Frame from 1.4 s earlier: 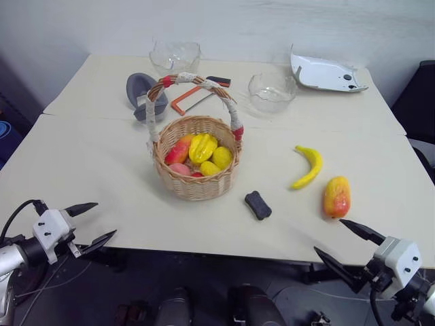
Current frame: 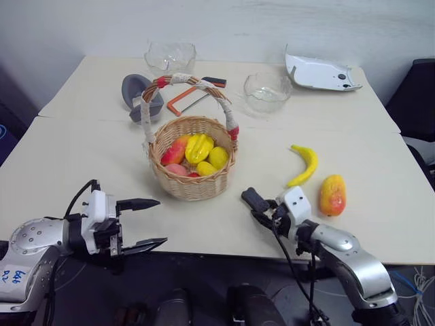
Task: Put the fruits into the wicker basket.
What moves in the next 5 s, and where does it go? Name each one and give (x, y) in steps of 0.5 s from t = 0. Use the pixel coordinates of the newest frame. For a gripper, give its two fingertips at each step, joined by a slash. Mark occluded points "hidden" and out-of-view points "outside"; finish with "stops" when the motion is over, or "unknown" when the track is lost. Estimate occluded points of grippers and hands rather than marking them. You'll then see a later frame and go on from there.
dark grey eraser: (256, 200) (299, 196) (354, 193) (381, 187) (383, 187) hidden hidden hidden hidden (378, 182) hidden
yellow banana: (307, 165) (307, 165) (307, 165) (301, 163) (303, 156) (289, 148) (268, 142) (262, 142) (207, 171) (178, 164) (182, 159)
yellow-red mango: (332, 195) (333, 195) (333, 194) (328, 192) (329, 191) (329, 189) (325, 188) (328, 190) (325, 190) hidden (338, 196)
wicker basket: (192, 148) (191, 148) (190, 149) (184, 149) (185, 148) (179, 148) (176, 148) (178, 148) (172, 149) (177, 148) (187, 147)
left gripper: (160, 202)/(168, 238) (169, 198)/(176, 235) (175, 192)/(182, 228) (178, 185)/(186, 221) (180, 178)/(189, 216) (179, 179)/(190, 215) (178, 176)/(191, 211) (173, 184)/(184, 219) (148, 189)/(163, 220) (132, 190)/(150, 218) (170, 190)/(183, 223)
right gripper: (251, 211)/(262, 200) (293, 205)/(308, 197) (345, 200)/(366, 195) (372, 179)/(399, 168) (312, 166)/(334, 156) (279, 159)/(292, 152) (262, 155)/(270, 150) (264, 159)/(272, 151) (230, 193)/(237, 179) (195, 177)/(200, 157) (272, 195)/(285, 166)

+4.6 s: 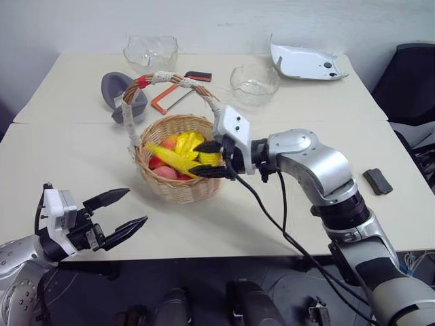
yellow banana: (174, 160) (184, 159) (182, 161) (178, 162) (174, 163) (173, 166) (173, 162) (166, 162) (193, 153) (253, 132) (308, 129)
yellow-red mango: hidden (338, 196) (334, 195) (320, 191) (290, 184) (196, 156) (172, 165) (164, 171) (190, 160) (247, 136) (298, 132)
wicker basket: (179, 148) (190, 147) (187, 150) (183, 151) (178, 151) (178, 150) (177, 151) (170, 152) (201, 141) (269, 119) (320, 126)
left gripper: (130, 190)/(148, 217) (179, 190)/(192, 224) (195, 199)/(203, 235) (194, 197)/(203, 233) (182, 198)/(195, 232) (145, 199)/(165, 225) (133, 192)/(154, 216) (136, 188)/(155, 214) (142, 184)/(160, 209) (159, 177)/(173, 203) (175, 173)/(186, 201)
right gripper: (188, 170)/(193, 149) (293, 201)/(308, 170) (349, 236)/(378, 214) (321, 202)/(343, 183) (284, 198)/(293, 176) (192, 171)/(203, 148) (217, 181)/(219, 151) (213, 148)/(220, 128) (224, 140)/(226, 130) (294, 123)/(298, 117) (343, 136)/(355, 129)

